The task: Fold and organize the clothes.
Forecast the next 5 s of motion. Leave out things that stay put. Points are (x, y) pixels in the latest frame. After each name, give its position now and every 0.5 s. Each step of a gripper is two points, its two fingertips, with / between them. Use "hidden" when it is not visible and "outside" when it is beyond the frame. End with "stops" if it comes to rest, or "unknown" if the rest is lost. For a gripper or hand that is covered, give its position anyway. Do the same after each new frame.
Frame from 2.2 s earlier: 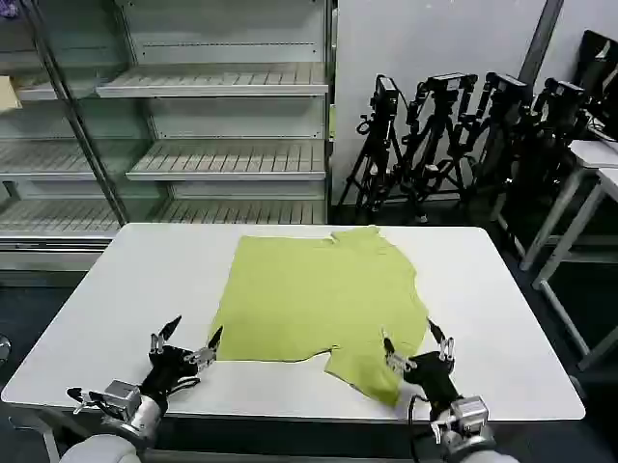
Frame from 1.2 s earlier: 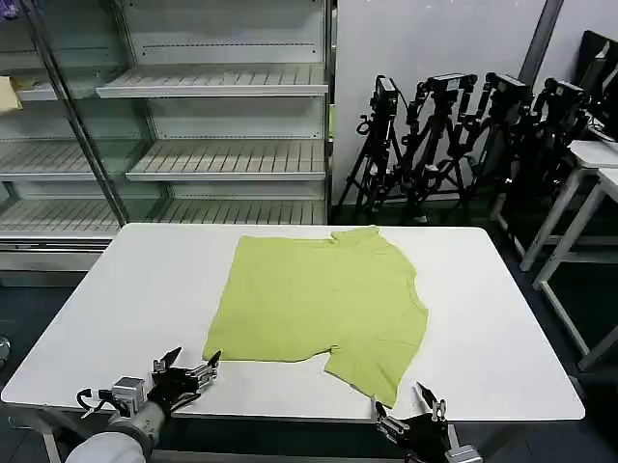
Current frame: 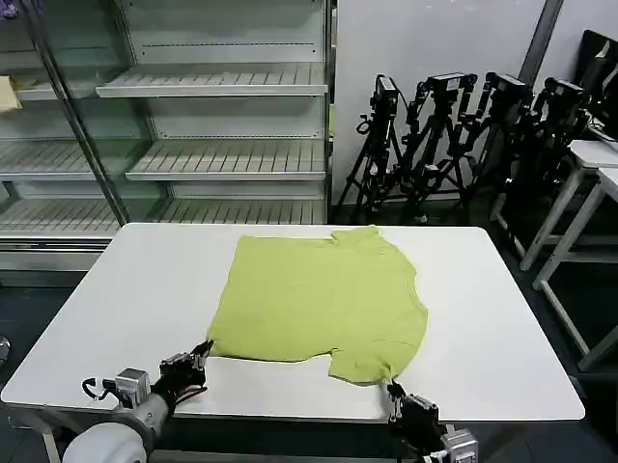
lime green T-shirt: (323, 303) (322, 291) (322, 280) (322, 278) (322, 278) (322, 278) (322, 278) (322, 279) (322, 287) (318, 304) (310, 325)
robot's left gripper: (210, 337)/(210, 337) (214, 307)/(214, 307) (217, 290)/(218, 290) (225, 284)/(225, 284) (211, 280)/(240, 284) (205, 281)/(234, 286) (224, 298)/(224, 298) (227, 307)/(227, 307) (223, 311)/(223, 311) (209, 338)/(209, 338) (166, 364)/(202, 368)
robot's right gripper: (389, 367)/(389, 367) (392, 318)/(392, 318) (393, 292)/(393, 292) (390, 281)/(390, 281) (374, 282)/(404, 275) (386, 287)/(417, 281) (413, 307)/(413, 307) (412, 317)/(412, 317) (413, 322)/(413, 322) (411, 345)/(411, 345) (389, 377)/(424, 365)

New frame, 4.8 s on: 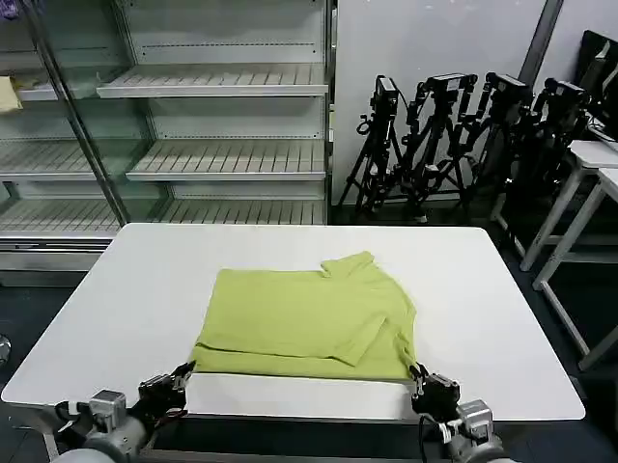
lime green T-shirt: (312, 321) (306, 332) (306, 332) (306, 332) (305, 332) (305, 332) (302, 331) (298, 331) (296, 331) (297, 337) (298, 343)
robot's left gripper: (193, 358)/(193, 358) (157, 361)/(195, 366) (173, 315)/(209, 323) (195, 280)/(225, 286) (188, 269)/(217, 274) (207, 272)/(207, 272) (213, 274)/(214, 274) (216, 273)/(216, 273) (210, 271)/(211, 271) (209, 284)/(210, 284) (211, 297)/(212, 297)
robot's right gripper: (406, 363)/(409, 362) (396, 372)/(433, 359) (383, 306)/(418, 297) (369, 264)/(400, 259) (362, 255)/(390, 252) (366, 256)/(370, 256) (364, 260)/(364, 260) (362, 257)/(362, 257) (369, 253)/(369, 253) (378, 271)/(378, 271) (378, 292)/(378, 292)

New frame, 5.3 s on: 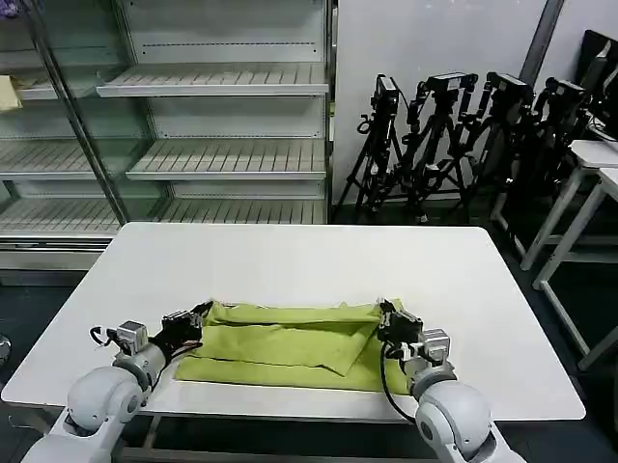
lime green T-shirt: (298, 346) (299, 347) (299, 348) (299, 348) (297, 348) (293, 347) (289, 346) (241, 340) (201, 334) (234, 336) (235, 337)
robot's left gripper: (211, 299)/(212, 299) (211, 306)/(212, 306) (194, 311)/(224, 318) (191, 308)/(222, 312) (203, 326)/(203, 325) (209, 329)/(210, 329) (208, 327)/(209, 327) (133, 314)/(133, 314) (118, 279)/(118, 279) (217, 296)/(217, 296) (255, 306)/(256, 306)
robot's right gripper: (381, 297)/(381, 297) (383, 305)/(385, 305) (373, 316)/(407, 309) (396, 319)/(431, 312) (404, 327)/(441, 321) (404, 333)/(440, 328) (401, 335)/(438, 328) (394, 334)/(430, 327) (397, 336)/(433, 330) (403, 335)/(440, 329) (405, 335)/(441, 329)

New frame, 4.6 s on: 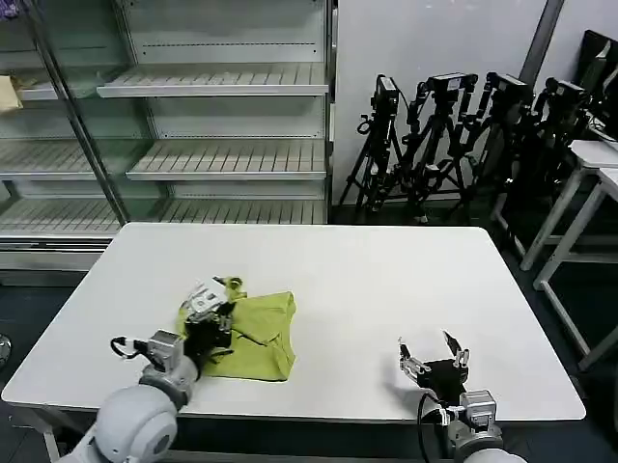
lime green T-shirt: (235, 336) (236, 338) (237, 338) (237, 337) (238, 337) (238, 337) (240, 337) (189, 335) (115, 325) (171, 330) (240, 338)
robot's left gripper: (228, 298)/(228, 298) (259, 307)/(259, 307) (248, 302)/(281, 308) (257, 283)/(291, 289) (190, 290)/(224, 292) (193, 325)/(193, 325) (202, 328)/(202, 328) (184, 329)/(184, 329) (53, 285)/(53, 285) (171, 295)/(171, 295) (289, 312)/(290, 313)
robot's right gripper: (403, 335)/(440, 329) (405, 335)/(442, 329) (405, 334)/(441, 328) (405, 332)/(442, 326) (403, 328)/(440, 322) (400, 330)/(437, 323) (400, 330)/(436, 324) (396, 330)/(433, 323) (393, 330)/(429, 323) (399, 334)/(436, 327) (413, 323)/(451, 317)

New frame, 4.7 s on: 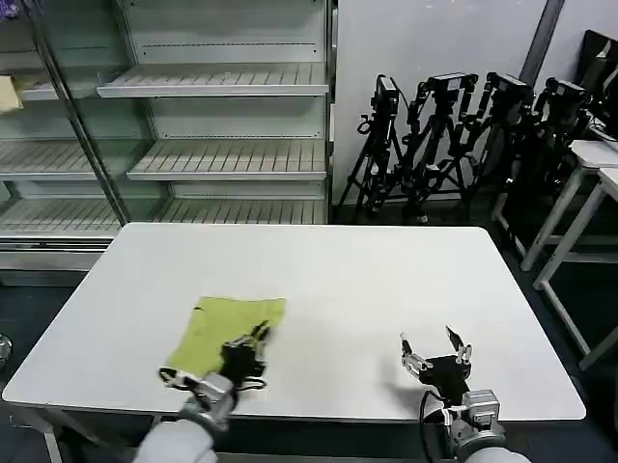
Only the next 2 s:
lime green T-shirt: (226, 338) (250, 338) (274, 339) (289, 340) (289, 340)
robot's left gripper: (246, 316)/(246, 316) (286, 298)/(321, 306) (315, 287)/(351, 294) (236, 261)/(272, 267) (190, 264)/(226, 272)
robot's right gripper: (403, 333)/(440, 326) (421, 316)/(459, 310) (425, 290)/(463, 285) (399, 271)/(435, 264) (387, 266)/(423, 259)

